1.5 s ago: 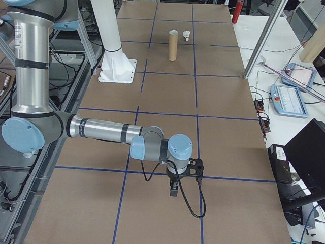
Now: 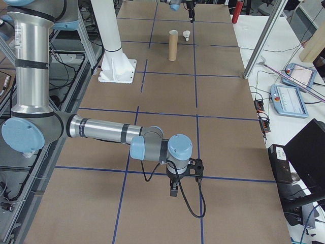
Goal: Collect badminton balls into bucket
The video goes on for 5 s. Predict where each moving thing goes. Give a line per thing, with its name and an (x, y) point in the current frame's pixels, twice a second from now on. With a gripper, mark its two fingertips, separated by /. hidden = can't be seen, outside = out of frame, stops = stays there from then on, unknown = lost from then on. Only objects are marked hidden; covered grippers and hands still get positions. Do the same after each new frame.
white shuttlecock: (186, 35) (186, 35) (186, 35) (186, 35) (186, 35) (186, 35) (187, 34) (187, 33) (187, 30) (186, 23) (184, 18)
right gripper: (192, 23)/(193, 21) (191, 27)/(192, 25) (190, 31)/(190, 29) (189, 33)/(189, 31) (188, 34)/(188, 32) (188, 34)/(188, 32) (188, 33)/(188, 32) (188, 32)/(188, 30) (187, 29)/(188, 28) (186, 22)/(187, 21) (184, 19)/(185, 17)

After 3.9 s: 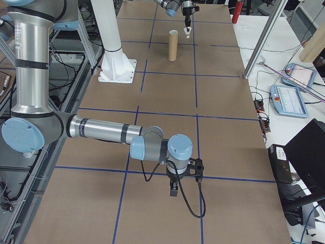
white shuttlecock: (187, 32) (186, 25) (185, 18) (181, 18) (178, 18) (176, 20) (175, 23) (176, 25) (175, 28) (174, 31) (174, 35)
right gripper: (188, 31)/(188, 29) (187, 24)/(187, 23) (185, 18)/(186, 17) (182, 19)/(183, 18) (179, 20)/(180, 18) (178, 22)/(178, 21) (177, 25)/(177, 24) (177, 27)/(178, 26) (178, 27)/(179, 25) (180, 26)/(181, 24) (183, 23)/(184, 21)

